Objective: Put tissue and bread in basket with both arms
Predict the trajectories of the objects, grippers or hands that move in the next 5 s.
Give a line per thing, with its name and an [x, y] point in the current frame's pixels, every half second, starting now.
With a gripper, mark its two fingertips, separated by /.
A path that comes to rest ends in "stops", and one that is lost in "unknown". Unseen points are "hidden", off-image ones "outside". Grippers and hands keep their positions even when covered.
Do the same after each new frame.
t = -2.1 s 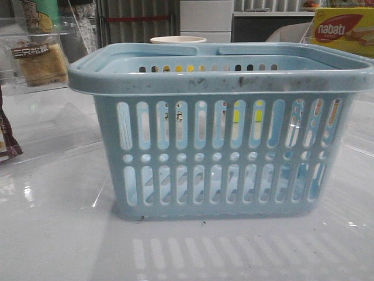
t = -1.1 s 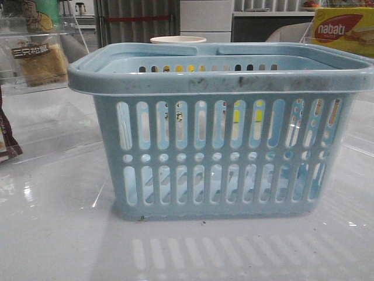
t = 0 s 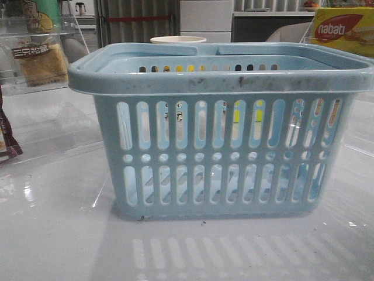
black and white tissue pack: hidden hidden hidden hidden hidden hidden hidden hidden hidden [231, 25] [223, 133]
right gripper: outside outside outside outside outside outside outside outside outside [222, 24]/[250, 28] [206, 81]/[244, 80]

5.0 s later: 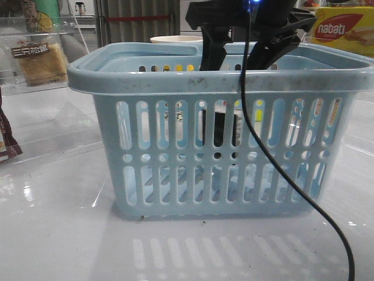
black and white tissue pack: [222, 132] [252, 157] [276, 177] stops
bread in clear wrapper: [40, 61] [40, 61] [40, 61] [40, 61] [40, 61] [40, 61] [40, 61] [40, 61] [39, 59] [32, 45] [26, 32]
left gripper: outside outside outside outside outside outside [19, 53]/[1, 48] [32, 40]/[5, 35] [32, 43]/[26, 43] outside outside

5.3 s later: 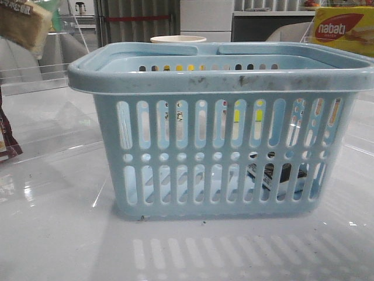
bread in clear wrapper: [22, 23] [93, 40] [164, 57] [199, 107] [204, 137] stops
left gripper: outside outside [191, 32]/[181, 32] [197, 30]/[173, 29] outside outside outside outside outside outside outside

